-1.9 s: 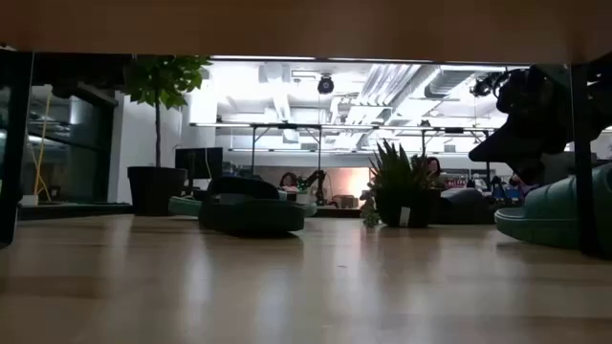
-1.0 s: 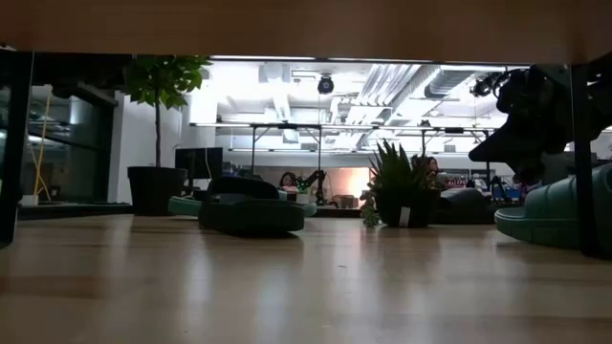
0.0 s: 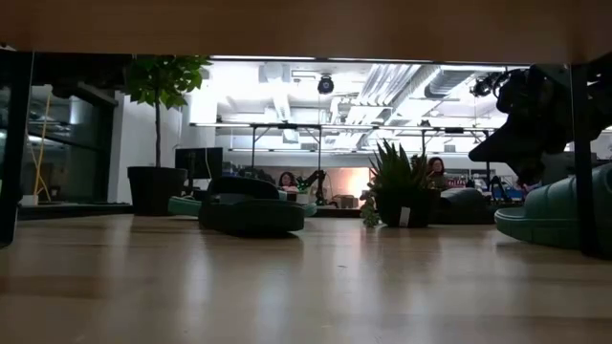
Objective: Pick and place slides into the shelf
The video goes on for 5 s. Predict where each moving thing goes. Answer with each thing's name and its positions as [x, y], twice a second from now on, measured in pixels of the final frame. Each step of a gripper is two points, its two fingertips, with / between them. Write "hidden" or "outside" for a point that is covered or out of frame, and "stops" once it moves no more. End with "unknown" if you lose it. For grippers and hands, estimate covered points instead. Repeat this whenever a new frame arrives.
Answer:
right gripper: [469, 155]/[471, 159] [469, 155]/[471, 159] [469, 155]/[471, 159] [469, 155]/[471, 159] [469, 155]/[471, 159] [469, 155]/[471, 159] [464, 149]/[466, 152] [453, 125]/[455, 127] [447, 83]/[449, 86] [462, 101]/[465, 104] [462, 136]/[469, 144]
left gripper: [130, 57]/[130, 60] [130, 57]/[130, 60] [130, 57]/[130, 60] [130, 57]/[130, 60] [130, 57]/[130, 60] [131, 57]/[131, 60] [137, 58]/[137, 61] [143, 59]/[143, 62] stops

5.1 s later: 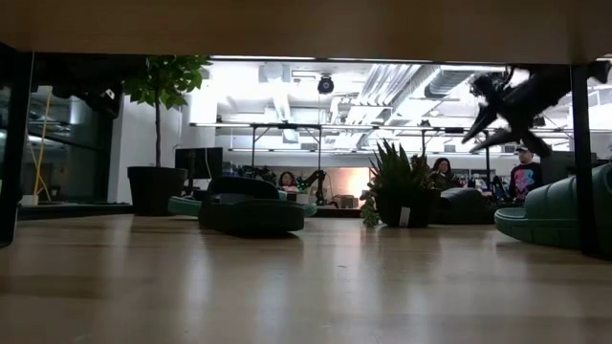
right gripper: [462, 142]/[470, 152] [457, 155]/[469, 166] [452, 167]/[468, 180] [453, 175]/[470, 187] [456, 180]/[475, 189] [463, 179]/[482, 188] [468, 175]/[487, 185] [463, 180]/[483, 190] [459, 185]/[480, 196] [459, 189]/[476, 197] [461, 191]/[472, 196]

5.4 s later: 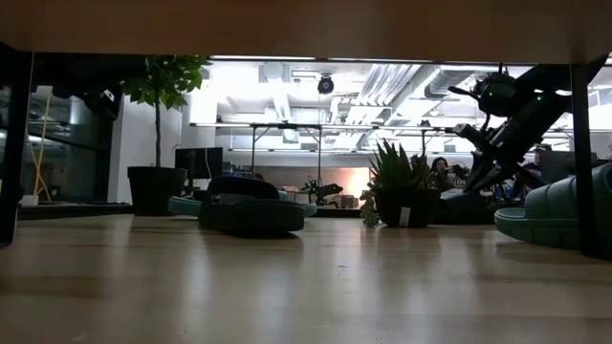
black slide sandal: [467, 208] [471, 180] [467, 150] [433, 115] [399, 80] hidden hidden hidden hidden hidden hidden
right gripper: [463, 193]/[469, 195] [459, 161]/[464, 164] [455, 136]/[460, 139] outside outside outside outside outside outside outside outside

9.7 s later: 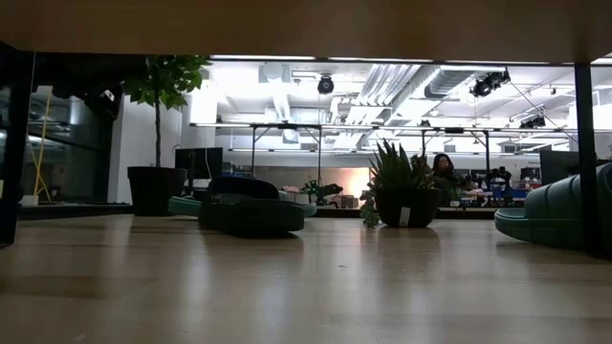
left gripper: [146, 60]/[146, 63] [146, 60]/[146, 63] outside outside outside outside [219, 72]/[222, 69] [231, 117]/[235, 111] [239, 148]/[245, 136] [234, 170]/[241, 159] [229, 193]/[237, 182]

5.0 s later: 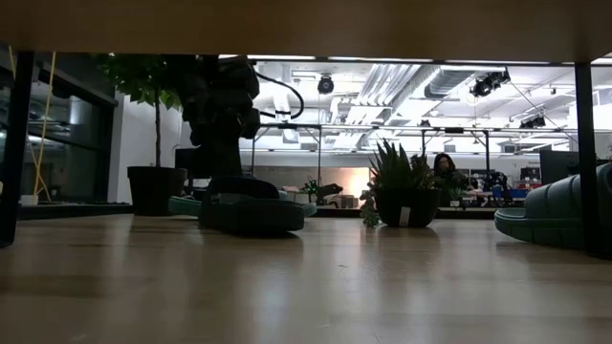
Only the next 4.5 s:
black slide sandal: [250, 207] [252, 208] [255, 208] [255, 209] [256, 210] [258, 212] [264, 201] [272, 187] [297, 137] [328, 82]
left gripper: [229, 193]/[237, 182] [231, 196]/[239, 185] [232, 198]/[241, 188] [231, 200]/[239, 191] [232, 200]/[239, 193] [233, 199]/[238, 195] [240, 181]/[244, 177] [248, 159]/[252, 154] [273, 107]/[277, 102] outside

